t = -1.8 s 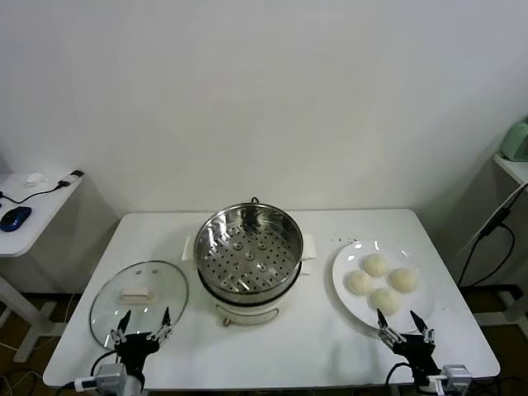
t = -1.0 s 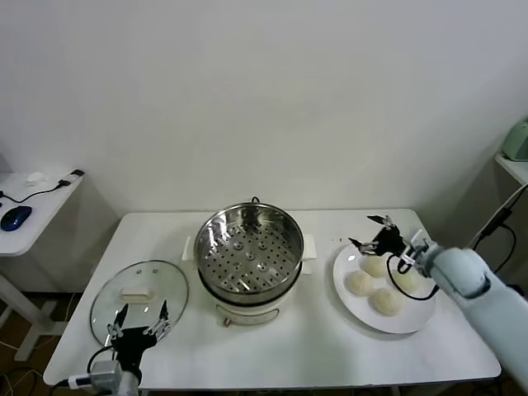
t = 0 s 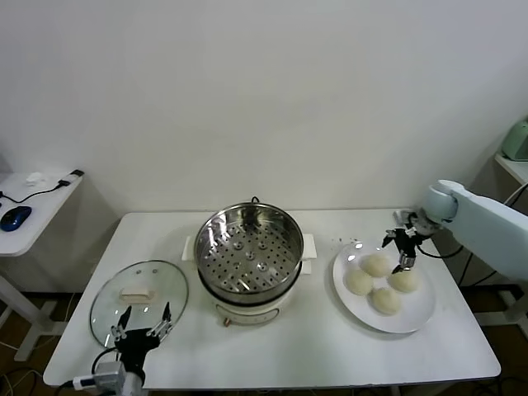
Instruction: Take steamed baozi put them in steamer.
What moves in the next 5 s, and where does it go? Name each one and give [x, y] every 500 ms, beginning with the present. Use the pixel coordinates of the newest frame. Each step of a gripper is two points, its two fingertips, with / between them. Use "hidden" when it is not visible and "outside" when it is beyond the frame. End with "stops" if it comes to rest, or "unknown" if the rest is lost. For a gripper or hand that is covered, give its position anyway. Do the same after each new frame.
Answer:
white baozi: [375, 265] [375, 265] [369, 257] [340, 216] [308, 200] [270, 222] [251, 231] stops
robot's left gripper: [131, 307]/[168, 302] [134, 307]/[170, 303] [136, 309]/[172, 305] [137, 308]/[174, 304] [139, 309]/[176, 306] [141, 310]/[178, 307] [141, 308]/[178, 306] [141, 307]/[178, 304] [144, 306]/[181, 303] [142, 307]/[179, 304] [142, 312]/[178, 309]
robot's right gripper: [383, 250]/[391, 276] [378, 253]/[383, 278] [376, 256]/[380, 277] [352, 203]/[361, 225] [259, 205]/[283, 221] [244, 226]/[269, 233] [239, 227]/[262, 234] [236, 217]/[265, 227] [305, 187]/[327, 209] [364, 242]/[376, 271] [363, 265]/[371, 293]

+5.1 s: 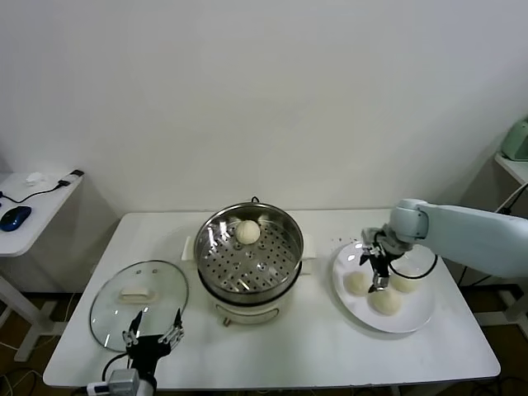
white baozi: [359, 282] [359, 282] [359, 267] [321, 216] [253, 224] [230, 248] [224, 252] stops
robot's left gripper: [142, 312]/[178, 309] [142, 312]/[178, 309] [143, 310]/[180, 307] [144, 305]/[181, 302] [145, 307]/[182, 305] [145, 308]/[182, 305] [146, 307]/[183, 304] [149, 306]/[186, 304] stops
robot's right gripper: [362, 267]/[369, 295] [359, 270]/[364, 295] [359, 254]/[364, 277] [313, 196]/[317, 221] [246, 223]/[248, 249] [228, 240]/[229, 264] [227, 237]/[230, 266] [300, 208]/[310, 237] [384, 252]/[394, 283] [390, 280]/[397, 310] [387, 286]/[393, 315]

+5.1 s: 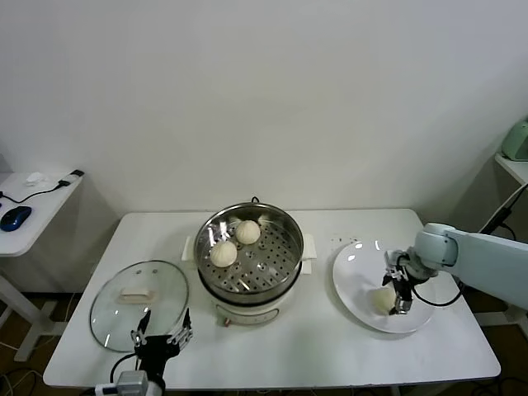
white baozi: [385, 300] [384, 295] [362, 230] [290, 248] [257, 259] [251, 267] [244, 274] stops
robot's right gripper: [386, 286]/[392, 315] [384, 284]/[389, 307] [352, 216]/[364, 238] [263, 231]/[289, 244] [237, 267]/[264, 272] [229, 278]/[256, 281] [235, 260]/[269, 267] [325, 202]/[351, 224] [395, 235]/[410, 263] [408, 260]/[417, 287] [405, 266]/[411, 291]

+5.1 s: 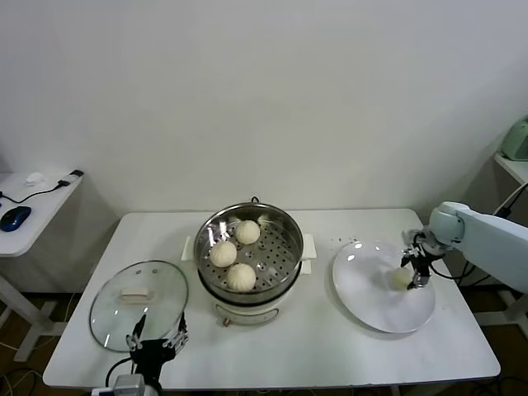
white baozi: [403, 279] [395, 259] [323, 210] [276, 238] [275, 251] stops
robot's left gripper: [145, 315]/[183, 312] [146, 312]/[183, 310] [145, 309]/[183, 307] [144, 309]/[182, 306] [144, 309]/[182, 307] [143, 308]/[181, 306] [141, 302]/[180, 300] [131, 293]/[171, 292] [121, 286]/[162, 287] [96, 278]/[135, 286] [112, 289]/[130, 304]
robot's right gripper: [405, 267]/[411, 290] [395, 247]/[401, 268] [324, 200]/[328, 223] [281, 226]/[285, 250] [278, 241]/[281, 263] [275, 234]/[281, 263] [275, 161]/[268, 190] [340, 145]/[316, 163] [389, 224]/[361, 232] [396, 281]/[366, 284] [394, 298]/[363, 300]

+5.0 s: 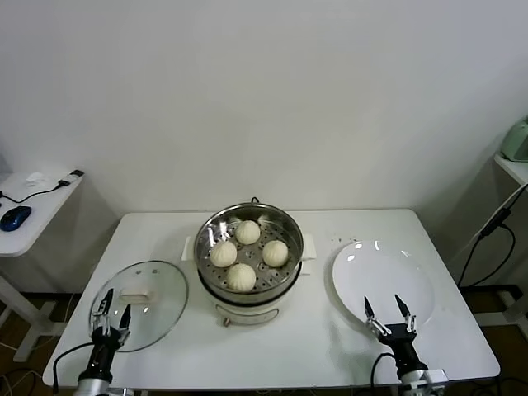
glass lid with white handle: [139, 305] [139, 305] [139, 305] [135, 303] [121, 287] [136, 252] [196, 248] [243, 245] [253, 246] [248, 248] [248, 248]
robot's left gripper: [112, 289]/[131, 303] [118, 280]/[130, 296] [124, 280]/[131, 292] [127, 283]/[129, 285] [105, 268]/[106, 270] [113, 225]/[115, 227] [184, 217]/[185, 219] [232, 216]/[233, 219] [244, 217]/[244, 220] [237, 219]/[238, 221] [238, 221]/[238, 223]

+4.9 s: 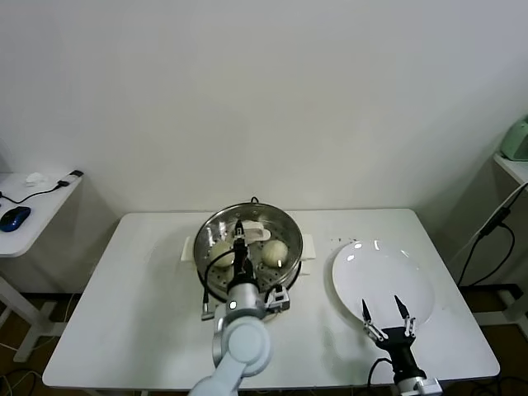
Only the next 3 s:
robot's left gripper: [238, 221]/[239, 223] [237, 223]/[238, 226] [236, 217]/[242, 233] [209, 216]/[233, 238] [129, 252]/[167, 260] [119, 281]/[155, 282] [119, 291]/[154, 290]

